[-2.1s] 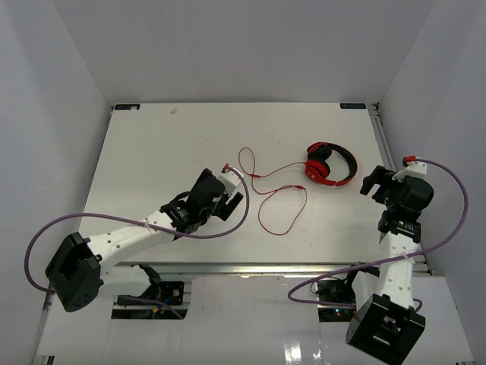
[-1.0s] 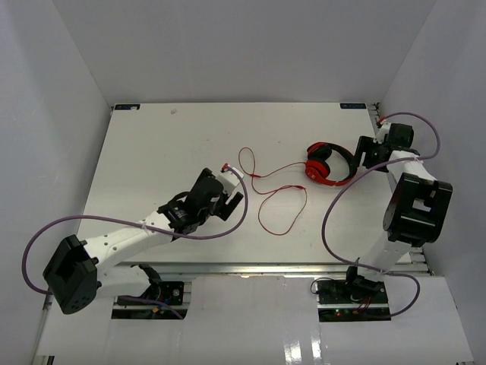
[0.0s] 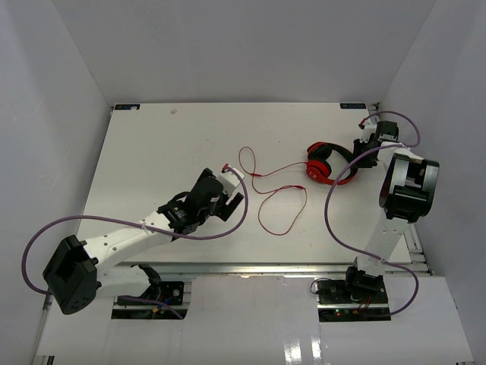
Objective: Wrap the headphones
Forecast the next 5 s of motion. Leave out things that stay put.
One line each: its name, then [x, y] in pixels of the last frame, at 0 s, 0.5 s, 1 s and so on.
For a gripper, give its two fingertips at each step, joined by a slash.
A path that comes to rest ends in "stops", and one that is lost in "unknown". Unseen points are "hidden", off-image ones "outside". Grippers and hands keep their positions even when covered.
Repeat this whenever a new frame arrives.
red and black headphones: [331, 163] [323, 184] [320, 192] [319, 195] [319, 179] [321, 167] [321, 165] [321, 165] [321, 165] [320, 171] [320, 187]
red headphone cable: [274, 191] [270, 200] [274, 216] [278, 226] [276, 229] [281, 218] [280, 216] [280, 216] [278, 216] [274, 216] [261, 211]
robot's left gripper: [210, 186]/[230, 202] [224, 189]/[241, 209] [243, 205]/[254, 228] [256, 215]/[262, 240] [269, 206]/[276, 230] [290, 220]/[296, 241] [292, 214]/[301, 234] [294, 222]/[299, 246] [301, 231]/[302, 241] [282, 237]/[282, 237] [249, 202]/[249, 202]
robot's right gripper: [350, 166]/[352, 166] [344, 181]/[345, 181] [341, 175]/[342, 174] [338, 174]/[339, 173] [338, 162]/[339, 161] [342, 151]/[343, 150] [342, 150]/[343, 150] [342, 149]/[343, 149] [341, 150]/[342, 149] [340, 151]/[341, 151] [339, 162]/[340, 161]

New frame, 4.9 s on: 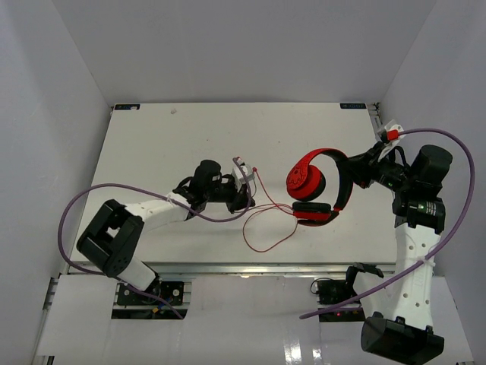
red and black headphones: [318, 187] [324, 187] [325, 188] [293, 201] [282, 209] [281, 219] [282, 216] [287, 200] [294, 169] [303, 144] [313, 130]
red headphone cable: [267, 213] [247, 207] [244, 201] [257, 197] [262, 192] [258, 193] [251, 204] [253, 204] [262, 199] [269, 192] [275, 185]
robot's left gripper: [255, 204]/[255, 204] [221, 180]/[221, 180] [224, 154]/[224, 154] [267, 136]/[267, 136] [277, 121]/[277, 121] [262, 130]/[262, 130] [246, 160]/[246, 160] [252, 171]/[252, 171] [266, 178]/[266, 179] [272, 194]/[273, 195] [281, 214]/[282, 215]
robot's right gripper: [338, 161]/[339, 160] [350, 165]/[351, 164] [351, 172]/[352, 171] [310, 179]/[311, 178] [296, 182]/[297, 180] [292, 188]/[293, 187] [293, 184]/[294, 183] [298, 169]/[299, 167] [305, 147]/[306, 147] [320, 134]/[321, 134] [337, 127]/[338, 127]

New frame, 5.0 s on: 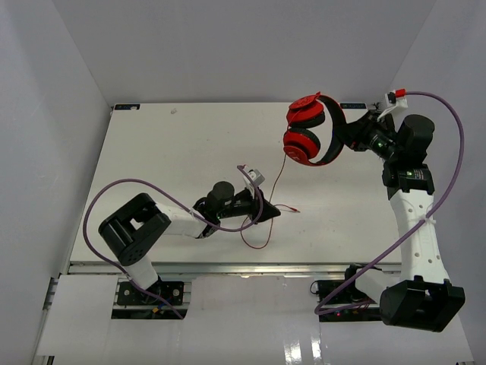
red and black headphones: [313, 130] [321, 135] [324, 145] [312, 160] [299, 176] [295, 184] [291, 196] [288, 198] [288, 189] [290, 179] [295, 172]
red headphone cable: [275, 185] [285, 185] [296, 189] [288, 195] [279, 202] [278, 207] [276, 208] [276, 206] [276, 198] [279, 189] [284, 182]
robot's left gripper: [280, 212]/[281, 213] [285, 224]/[285, 224] [294, 237]/[294, 237] [301, 229]/[301, 229] [292, 185]/[292, 185] [273, 172]/[273, 172] [264, 172]/[264, 173] [253, 171]/[257, 175] [263, 177]/[270, 187] [258, 181]/[271, 193] [272, 187]/[284, 196]
robot's right gripper: [335, 127]/[336, 127] [347, 139]/[349, 139] [353, 148]/[354, 149] [343, 155]/[344, 155] [328, 159]/[330, 158] [320, 165]/[321, 164] [311, 175]/[312, 174] [304, 176]/[305, 175] [304, 162]/[305, 161] [307, 156]/[308, 155] [312, 150]/[313, 149]

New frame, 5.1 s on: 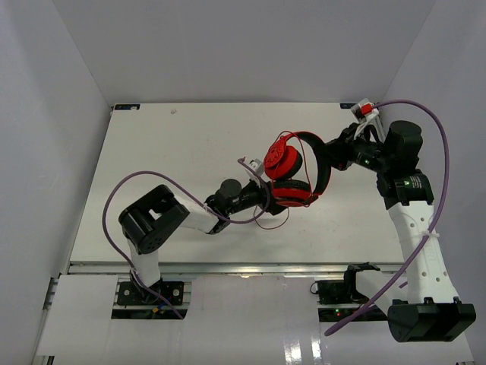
red and black headphones: [296, 170] [307, 155] [316, 138] [324, 150] [318, 176] [306, 193] [301, 198] [296, 198] [295, 192] [296, 186] [296, 183]
red headphone cable: [285, 180] [293, 171] [299, 162] [306, 173] [301, 187] [288, 196] [285, 199] [285, 196] [288, 189] [289, 184] [290, 181]
robot's left gripper: [283, 192]/[295, 201] [289, 222]/[289, 222] [292, 235]/[292, 235] [296, 238]/[296, 238] [292, 194]/[292, 194] [281, 172]/[281, 172] [279, 178]/[280, 178] [267, 176]/[269, 178] [267, 185]/[272, 191] [274, 193]/[278, 200] [273, 197]/[277, 205]
robot's right gripper: [314, 148]/[315, 148] [329, 138]/[330, 137] [343, 131]/[344, 131] [353, 147]/[355, 147] [343, 160]/[345, 159] [328, 171]/[329, 170] [320, 180]/[321, 179] [313, 174]/[314, 173] [310, 165]/[311, 164] [310, 162]/[311, 161] [311, 160]/[312, 160]

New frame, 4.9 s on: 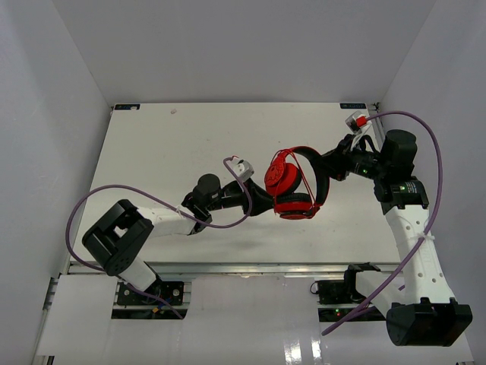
red and black headphones: [296, 183] [296, 183] [296, 182] [296, 182] [296, 182] [296, 182] [296, 182] [296, 182] [296, 181] [297, 178] [299, 163]
red headphone cable: [290, 181] [289, 180] [290, 180] [290, 179] [291, 179] [291, 179] [291, 179] [291, 179] [291, 178] [292, 176] [292, 170]
robot's left gripper: [274, 197]/[277, 204] [268, 195]/[275, 206] [261, 185]/[274, 198] [274, 193]/[282, 205] [274, 189]/[282, 201] [276, 189]/[282, 199] [274, 191]/[279, 197] [269, 189]/[277, 195] [272, 188]/[278, 194] [281, 200]/[281, 200] [285, 224]/[285, 224]
robot's right gripper: [311, 160]/[312, 160] [311, 161]/[312, 160] [310, 160]/[311, 159] [310, 160]/[311, 159] [310, 160]/[311, 159] [310, 159]/[311, 158] [310, 159]/[311, 158] [310, 159]/[311, 158] [310, 159]/[311, 158] [311, 156]/[312, 155] [322, 152]/[323, 152]

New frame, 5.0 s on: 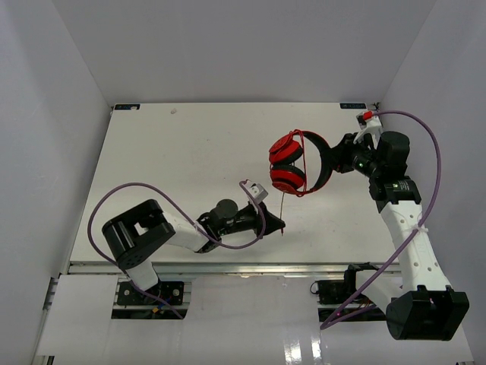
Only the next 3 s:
red and black headphones: [299, 163] [305, 167] [295, 181] [289, 181] [283, 180] stops
red headphone cable: [292, 170] [295, 174] [287, 185] [283, 185] [277, 185] [280, 188] [282, 189]
robot's left gripper: [285, 224]/[285, 224] [288, 227]/[288, 227] [292, 216]/[292, 216] [279, 199]/[279, 199] [277, 198]/[282, 203] [258, 195]/[273, 213] [212, 193]/[231, 211]
robot's right gripper: [322, 152]/[323, 152] [331, 161]/[332, 161] [321, 175]/[323, 174] [308, 175]/[309, 174] [297, 173]/[310, 170] [311, 162]/[333, 153] [332, 173]/[358, 167]

